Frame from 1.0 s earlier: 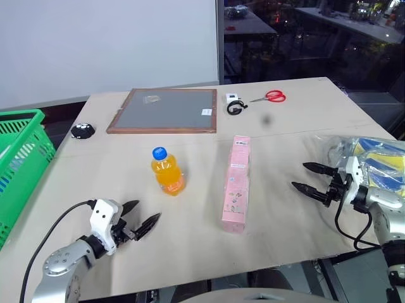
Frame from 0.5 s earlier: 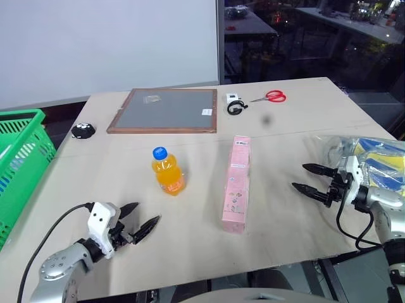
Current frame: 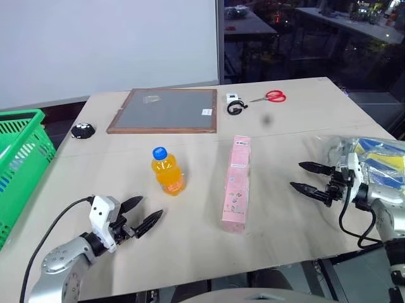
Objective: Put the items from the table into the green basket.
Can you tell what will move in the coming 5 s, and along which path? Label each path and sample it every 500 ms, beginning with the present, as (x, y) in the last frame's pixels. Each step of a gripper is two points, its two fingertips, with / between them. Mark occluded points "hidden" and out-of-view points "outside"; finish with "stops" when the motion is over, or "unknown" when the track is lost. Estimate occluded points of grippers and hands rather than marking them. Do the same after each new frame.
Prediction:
long pink box: (237, 185) (237, 185) (237, 185) (239, 186) (242, 187) (244, 186) (245, 187) (234, 185) (227, 186) (220, 188) (215, 189)
left gripper: (143, 196)/(163, 210) (156, 172)/(179, 183) (161, 163)/(189, 171) outside outside outside (69, 124)/(86, 135) (197, 154)/(220, 160) (215, 159)/(240, 164) (208, 165)/(233, 168) (203, 172)/(223, 174)
right gripper: (298, 163)/(290, 183) (290, 146)/(290, 174) (289, 148)/(290, 176) (284, 142)/(285, 171) (279, 137)/(280, 166) (276, 133)/(278, 162) (282, 137)/(283, 165) (306, 155)/(301, 179) (315, 169)/(309, 195) (324, 175)/(317, 203) (328, 177)/(321, 206)

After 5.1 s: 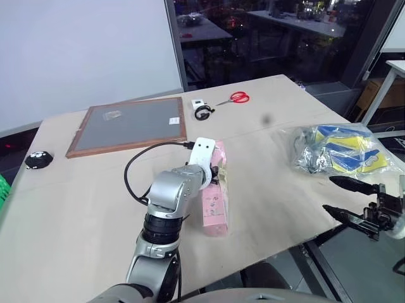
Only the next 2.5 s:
long pink box: (215, 189) (206, 177) (140, 138) (42, 90) hidden hidden
left gripper: (202, 173)/(221, 175) (194, 163)/(213, 166) (128, 129)/(148, 132) (27, 89)/(50, 92) outside outside
right gripper: (329, 177)/(322, 206) (326, 171)/(320, 199) (311, 156)/(308, 187) (283, 135)/(286, 168) (261, 129)/(268, 162) (257, 124)/(261, 156)

